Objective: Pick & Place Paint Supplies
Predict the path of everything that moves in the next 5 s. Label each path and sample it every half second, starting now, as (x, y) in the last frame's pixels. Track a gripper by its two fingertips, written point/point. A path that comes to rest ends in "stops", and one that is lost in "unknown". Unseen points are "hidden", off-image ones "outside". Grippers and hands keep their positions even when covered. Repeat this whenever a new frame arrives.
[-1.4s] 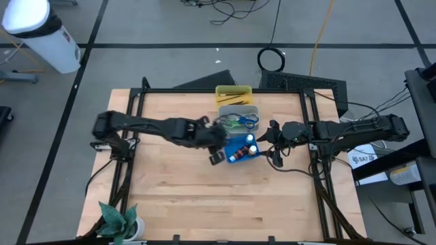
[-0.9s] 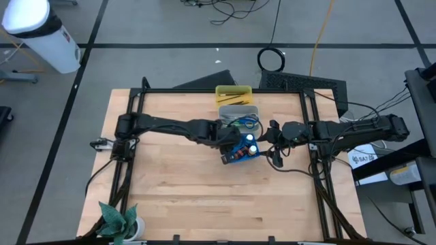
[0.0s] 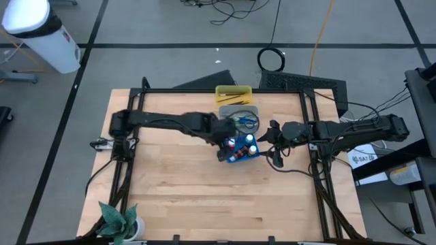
robot's left gripper: (225, 137)/(230, 150) (178, 113)/(185, 132) (164, 124)/(168, 142) (168, 135)/(172, 151) (168, 141)/(170, 158) stops
robot's right gripper: (257, 153)/(256, 141) (273, 145)/(272, 133) (275, 148)/(274, 136) (274, 145)/(274, 134) stops

